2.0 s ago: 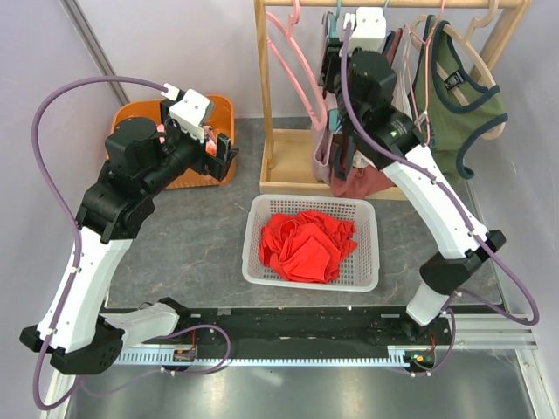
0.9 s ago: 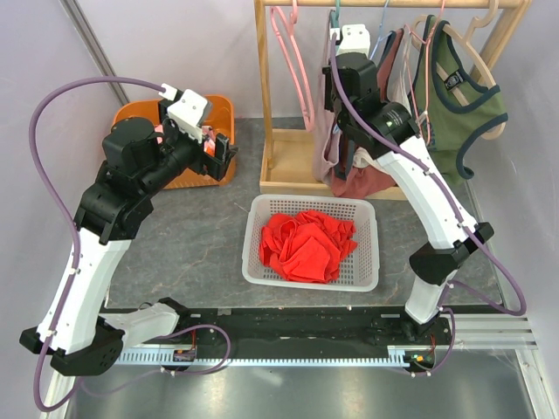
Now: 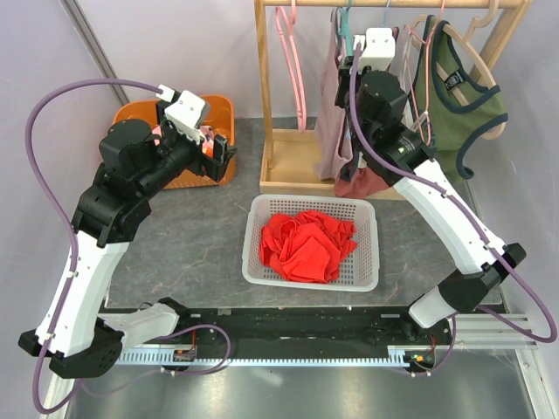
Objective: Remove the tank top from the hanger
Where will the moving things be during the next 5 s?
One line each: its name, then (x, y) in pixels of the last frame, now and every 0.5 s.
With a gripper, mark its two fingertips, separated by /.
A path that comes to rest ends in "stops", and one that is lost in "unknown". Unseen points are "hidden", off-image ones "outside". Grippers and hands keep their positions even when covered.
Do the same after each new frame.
mauve tank top: (338, 103) (341, 113) (334, 108) (330, 104) (336, 107) (359, 129) (382, 147) (369, 173) (328, 213) (311, 236) (312, 243)
teal plastic hanger: (348, 63) (355, 66) (340, 64) (331, 60) (348, 61) (373, 81) (393, 92) (369, 99) (316, 145) (296, 186) (297, 197)
robot's left gripper: (201, 126)/(235, 147) (199, 126)/(234, 147) (198, 126)/(233, 147) (198, 127)/(232, 149) (197, 128)/(231, 150) (196, 128)/(230, 150) (200, 139)/(232, 163) (201, 147)/(226, 192) (208, 148)/(231, 197) (234, 163)/(245, 209) (247, 191)/(248, 215)
robot's right gripper: (347, 70)/(351, 70) (357, 72)/(361, 72) (340, 62)/(344, 62) (334, 57)/(338, 57) (353, 56)/(358, 56) (386, 91)/(391, 90) (472, 131)/(476, 128) (437, 126)/(440, 122) (347, 164)/(349, 161) (344, 195)/(345, 191) (344, 201)/(345, 196)

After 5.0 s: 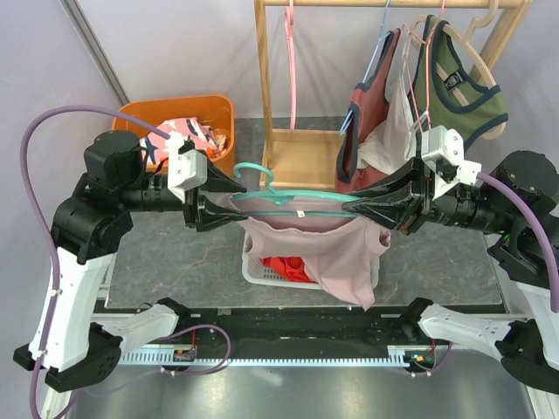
mauve tank top: (312, 243) (306, 231) (300, 220) (300, 222) (299, 222) (297, 222) (296, 220) (298, 209) (299, 197) (300, 193) (297, 203)
teal plastic hanger: (297, 197) (290, 185) (284, 173) (283, 175) (282, 176) (279, 175) (278, 174) (275, 168) (271, 163) (271, 158) (287, 155)
robot's left gripper: (247, 191)/(248, 215) (246, 200)/(246, 200) (242, 172)/(242, 173) (241, 173)/(241, 174) (240, 174)/(240, 174) (235, 173)/(235, 173) (235, 173)/(235, 173) (232, 169)/(233, 169) (228, 162)/(229, 162) (222, 160)/(223, 160) (224, 158)/(225, 159)
robot's right gripper: (344, 201)/(345, 196) (340, 188)/(341, 183) (351, 158)/(380, 135) (397, 158)/(427, 147) (358, 184)/(376, 178) (343, 179)/(355, 174) (340, 184)/(342, 183) (347, 176)/(347, 176) (367, 126)/(367, 126) (392, 141)/(392, 141) (386, 157)/(386, 157)

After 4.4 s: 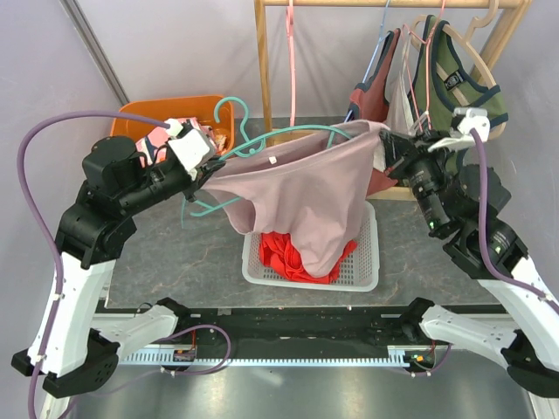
mauve tank top: (300, 192) (297, 201) (294, 211) (293, 224) (293, 236) (293, 234) (295, 235) (295, 234) (295, 229) (302, 211) (305, 206)
teal plastic hanger: (269, 159) (285, 155) (300, 151) (302, 172) (297, 199) (295, 199) (293, 202) (295, 203) (311, 203) (327, 185) (331, 178)
robot's left gripper: (223, 160)/(224, 160) (227, 164)/(227, 164) (244, 147)/(244, 147) (284, 153)/(284, 154) (274, 181)/(274, 181) (271, 180)/(271, 180) (266, 183)/(266, 184) (265, 182)/(265, 183) (278, 140)/(277, 186) (241, 122)/(260, 170) (256, 159)/(275, 195)
robot's right gripper: (386, 130)/(386, 130) (387, 153)/(387, 153) (372, 188)/(385, 186) (417, 183)/(448, 170) (342, 202)/(363, 176) (349, 224)/(366, 195) (335, 224)/(348, 202) (337, 226)/(342, 217) (349, 227)/(349, 226) (376, 215)/(376, 214) (375, 208)/(375, 208)

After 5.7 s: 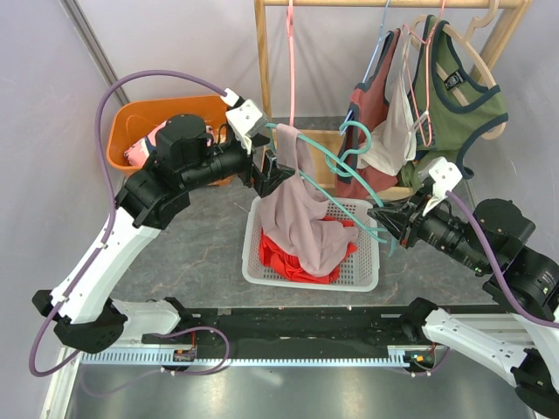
mauve tank top: (305, 206) (304, 204) (303, 205) (299, 203) (309, 195) (313, 196) (312, 216) (310, 244) (311, 247) (311, 245) (307, 245)
teal plastic hanger: (334, 177) (334, 176) (331, 180) (332, 181) (372, 180) (416, 188) (427, 180) (418, 156) (409, 136) (410, 132) (431, 126)
robot's left gripper: (270, 141)/(294, 170) (284, 138)/(298, 154) (290, 145)/(290, 145) (262, 141)/(262, 141) (295, 110)/(295, 110) (317, 123)/(317, 123) (337, 199)/(337, 199) (307, 234)/(307, 234) (289, 239)/(294, 268) (290, 233)/(296, 264) (287, 159)/(301, 200)
robot's right gripper: (371, 207)/(371, 206) (371, 208)/(372, 208) (369, 209)/(369, 209) (371, 208)/(372, 208) (402, 215)/(402, 215) (481, 239)/(482, 238) (454, 226)/(455, 226) (445, 195)/(445, 195) (425, 165)/(425, 164) (432, 166)/(432, 166) (444, 162)/(445, 162)

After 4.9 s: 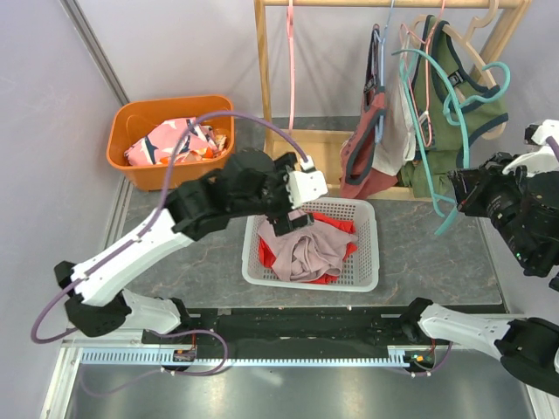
teal plastic hanger: (447, 131) (390, 112) (354, 104) (325, 95) (333, 89) (349, 89) (347, 80) (334, 66) (325, 58) (315, 56) (313, 62)
light blue wire hanger: (382, 71) (371, 69) (369, 68) (369, 68) (369, 68) (373, 69) (375, 70) (372, 69) (369, 67) stops
robot's left gripper: (296, 182)/(306, 219) (253, 117)/(275, 159) (218, 98)/(246, 137) (222, 101)/(249, 139) (225, 108)/(249, 144) (219, 108)/(245, 144) stops
robot's right gripper: (453, 171)/(453, 171) (406, 143)/(407, 143) (374, 133)/(374, 133) (324, 120)/(324, 120) (339, 114)/(340, 114) (352, 116)/(352, 116) (356, 105)/(356, 105) (349, 83)/(349, 83) (335, 69)/(335, 68) (326, 69)/(327, 68) (319, 79)/(319, 79)

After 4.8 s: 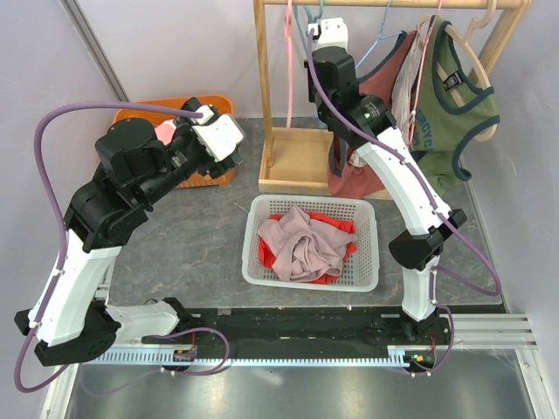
rust-red tank top with navy trim: (367, 124) (367, 124) (365, 124) (365, 124) (365, 124) (367, 123) (369, 121) (370, 116) (370, 111) (373, 113) (401, 126)
light blue wire hanger: (365, 66) (370, 68) (372, 68) (371, 67) (373, 68) (382, 70) (390, 71) (391, 69) (393, 67) (401, 78) (452, 123)
robot's left gripper: (218, 111)/(241, 141) (221, 112)/(243, 142) (223, 112)/(245, 142) (224, 113)/(246, 143) (217, 113)/(240, 143) (216, 112)/(239, 142) (217, 114)/(240, 144) (219, 116)/(241, 145) (220, 118)/(242, 146) (220, 122)/(241, 150) (241, 166)/(255, 199)
robot's right gripper: (323, 78)/(324, 78) (304, 92)/(319, 90) (319, 96)/(350, 92) (372, 91)/(407, 95) (350, 98)/(379, 103) (371, 100)/(394, 104) (389, 99)/(407, 102) (387, 100)/(387, 100) (393, 83)/(393, 83) (390, 106)/(390, 106) (441, 170)/(441, 170)

